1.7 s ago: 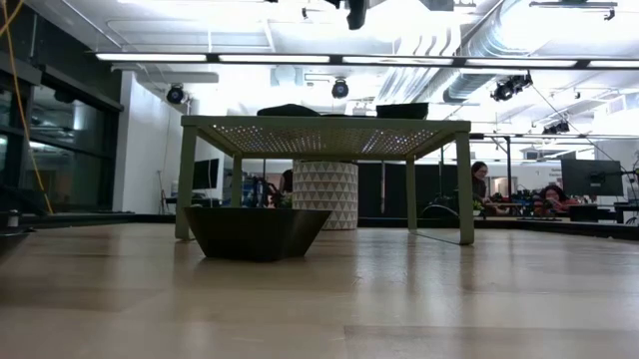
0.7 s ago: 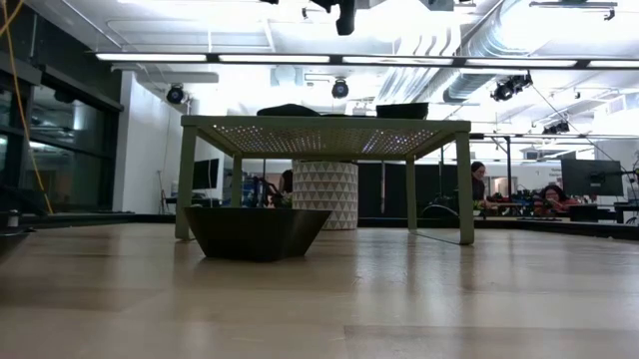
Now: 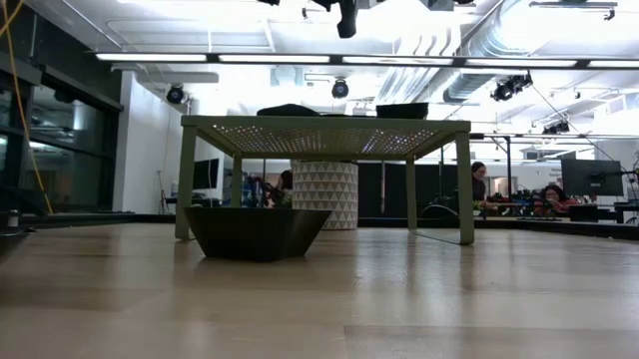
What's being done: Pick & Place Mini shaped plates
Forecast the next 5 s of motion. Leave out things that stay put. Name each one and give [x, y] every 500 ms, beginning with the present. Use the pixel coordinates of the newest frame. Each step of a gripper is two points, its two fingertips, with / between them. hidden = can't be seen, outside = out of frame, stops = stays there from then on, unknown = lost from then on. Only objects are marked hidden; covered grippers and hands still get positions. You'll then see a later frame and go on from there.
small black dish: hidden hidden hidden hidden hidden [425, 62] [414, 83] [406, 103] stops
robot's left gripper: outside outside outside outside outside [148, 33]/[154, 24] [138, 39]/[140, 28] [137, 41]/[139, 30] [137, 40]/[139, 29] [136, 41]/[138, 29] [140, 33]/[142, 16]
robot's right gripper: outside outside outside [310, 19]/[310, 19] [399, 37]/[399, 37] [441, 50]/[441, 50] [425, 88]/[425, 89] [422, 103]/[422, 103] [419, 103]/[424, 108] [425, 69]/[433, 79] [450, 27]/[455, 37]

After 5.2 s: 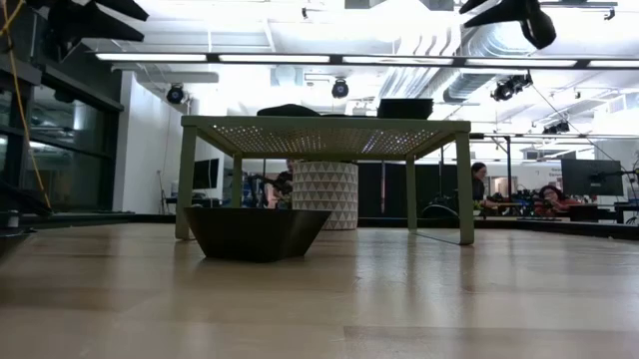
black square mini plate: [258, 233] [258, 233] [258, 233] [258, 233] [258, 233] [258, 233] [258, 233] [269, 205] [280, 176] [319, 18] hidden
robot's left gripper: [145, 35]/[148, 17] [151, 63]/[158, 37] [191, 137]/[210, 112] [196, 184]/[219, 168] [186, 208]/[212, 195] [189, 217]/[213, 204] [186, 225]/[206, 215] [206, 214]/[207, 214] [216, 173]/[216, 172] [240, 13]/[240, 13] outside
robot's right gripper: [457, 17]/[462, 27] outside/[473, 11] [477, 3]/[478, 15] [480, 5]/[481, 17] [482, 7]/[482, 19] [482, 8]/[483, 19] [482, 8]/[483, 20] [484, 9]/[484, 21] [484, 9]/[485, 21] [484, 8]/[485, 20] [480, 1]/[480, 13]

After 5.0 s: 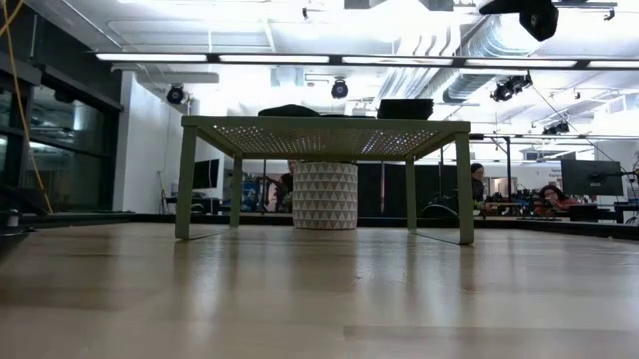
black square mini plate: hidden hidden hidden [343, 1] [343, 1] [344, 0] [347, 1] [350, 2] [352, 3] [359, 19] [365, 35]
robot's left gripper: outside outside outside outside outside outside outside [325, 1]/[326, 1] outside outside outside
robot's right gripper: [480, 1]/[480, 13] outside outside outside outside outside outside outside outside [366, 9]/[366, 9] [374, 36]/[374, 36]

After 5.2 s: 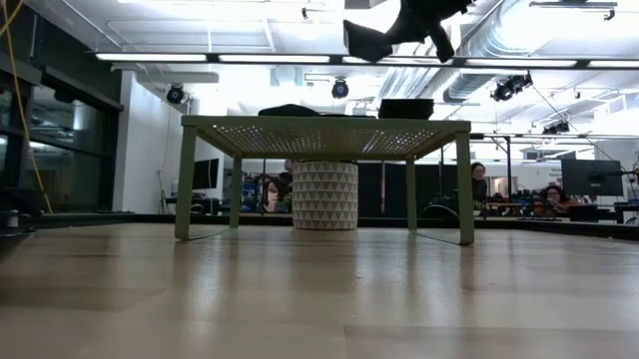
black square mini plate: [367, 42] [366, 44] [364, 45] [356, 62] [343, 89] [350, 96] [351, 100] [347, 106] [346, 121] stops
robot's left gripper: outside [182, 22]/[194, 21] [186, 27]/[189, 14] [167, 11]/outside [164, 14]/outside [162, 31]/[159, 13] stops
robot's right gripper: [378, 41]/[378, 41] [382, 56]/[382, 57] [381, 55]/[381, 55] [376, 59]/[376, 59] [359, 95]/[359, 95] [367, 103]/[367, 103] [367, 108]/[367, 108] [364, 109]/[366, 110] [361, 97]/[371, 106] [371, 98]/[382, 107] [365, 90]/[381, 105]

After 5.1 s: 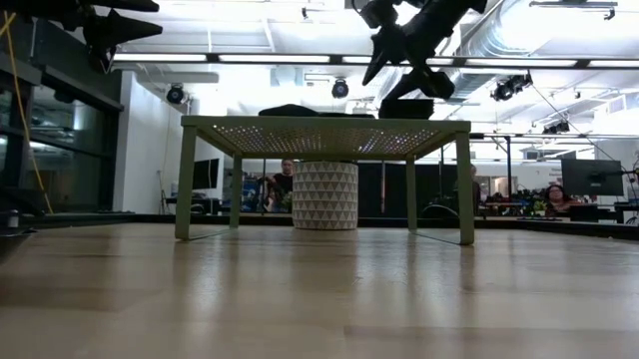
robot's left gripper: [162, 28]/[158, 9] [160, 28]/[156, 7] [171, 40]/[168, 18] [165, 40]/[161, 10] [116, 10]/outside [26, 47]/[34, 2] outside outside outside outside outside
robot's right gripper: [365, 86]/[382, 104] [403, 31]/[417, 51] [447, 1]/[457, 23] outside/[483, 3] outside outside stops

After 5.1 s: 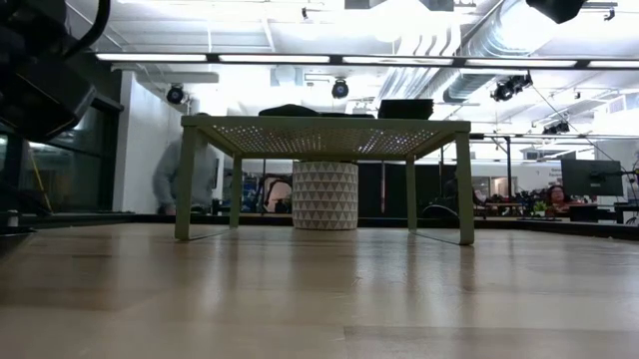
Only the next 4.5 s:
black shallow mini plate: [2, 246] [26, 177] [50, 107] [100, 72] [186, 86] [273, 101] [290, 108] stops
robot's left gripper: outside outside outside [45, 43]/[45, 43] [233, 34]/[233, 34] [258, 90]/[258, 90] [258, 104]/[259, 104] [258, 105]/[258, 105] [257, 116]/[257, 116] [253, 119]/[263, 115]

